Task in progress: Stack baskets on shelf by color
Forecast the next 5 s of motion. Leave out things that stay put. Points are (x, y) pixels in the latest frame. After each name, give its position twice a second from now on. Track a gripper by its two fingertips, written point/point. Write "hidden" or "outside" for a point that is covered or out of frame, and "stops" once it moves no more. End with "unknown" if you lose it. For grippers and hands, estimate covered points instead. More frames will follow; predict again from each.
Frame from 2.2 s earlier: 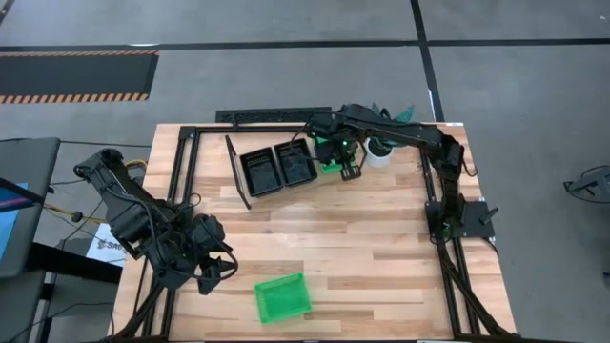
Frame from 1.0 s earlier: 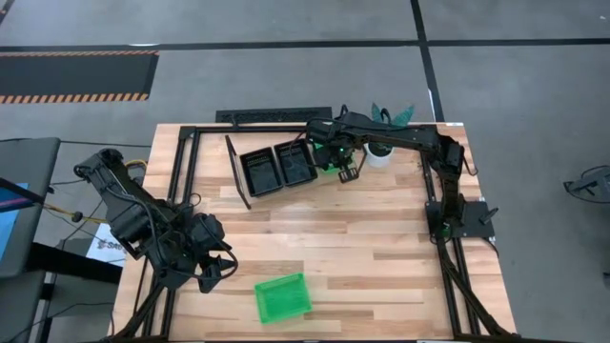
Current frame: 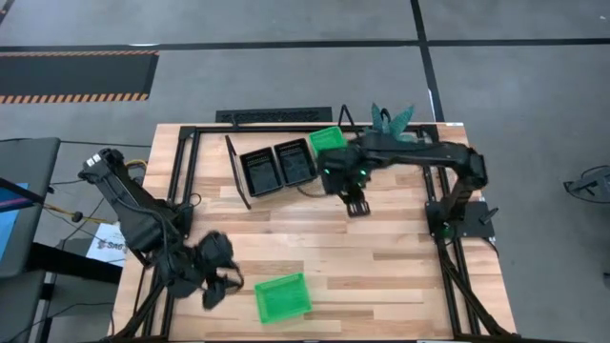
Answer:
green plastic basket: (282, 297) (299, 293) (315, 290) (343, 275) (354, 269) (354, 269) (352, 265) (348, 245) (340, 205) (332, 165) (327, 142)
robot's left gripper: (239, 270)/(241, 284) (237, 317)/(239, 325) (292, 297)/(292, 298) (329, 266)/(329, 266) (305, 297)/(305, 298) (288, 290)/(288, 291) (269, 272)/(269, 272) (258, 254)/(258, 254) (259, 247)/(259, 248) (251, 232)/(251, 235) (248, 224)/(249, 228)
robot's right gripper: (345, 202)/(342, 192) (361, 243)/(358, 232) (376, 275)/(373, 263) (393, 296)/(389, 280) (381, 304)/(373, 289) (377, 294)/(368, 281) (370, 287)/(364, 276) (353, 283)/(353, 283) (330, 189)/(330, 189) (333, 158)/(333, 158) (330, 166)/(330, 165)

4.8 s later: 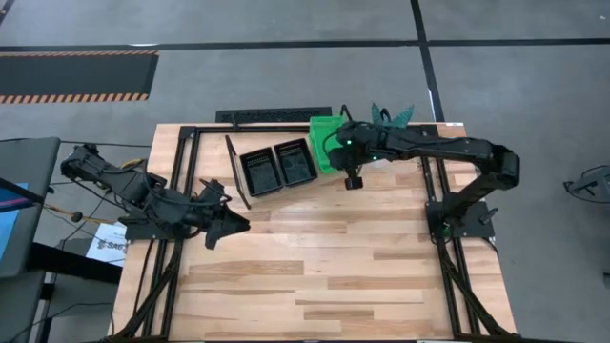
robot's left gripper: (249, 223)/(249, 227) (247, 224)/(248, 228) (246, 224)/(247, 228) (246, 224)/(247, 228) (245, 224)/(246, 228) (245, 224)/(246, 228) (247, 219)/(248, 223) (237, 206)/(237, 212) (228, 212)/(226, 218) (230, 227)/(227, 232) (231, 226)/(228, 232)
robot's right gripper: (330, 163)/(330, 162) (333, 164)/(333, 163) (337, 163)/(336, 160) (339, 159)/(338, 156) (335, 160)/(334, 156) (336, 162)/(334, 156) (332, 154)/(330, 139) (397, 141)/(398, 123) (425, 166)/(425, 153) (389, 187)/(387, 176) (378, 195)/(379, 184)

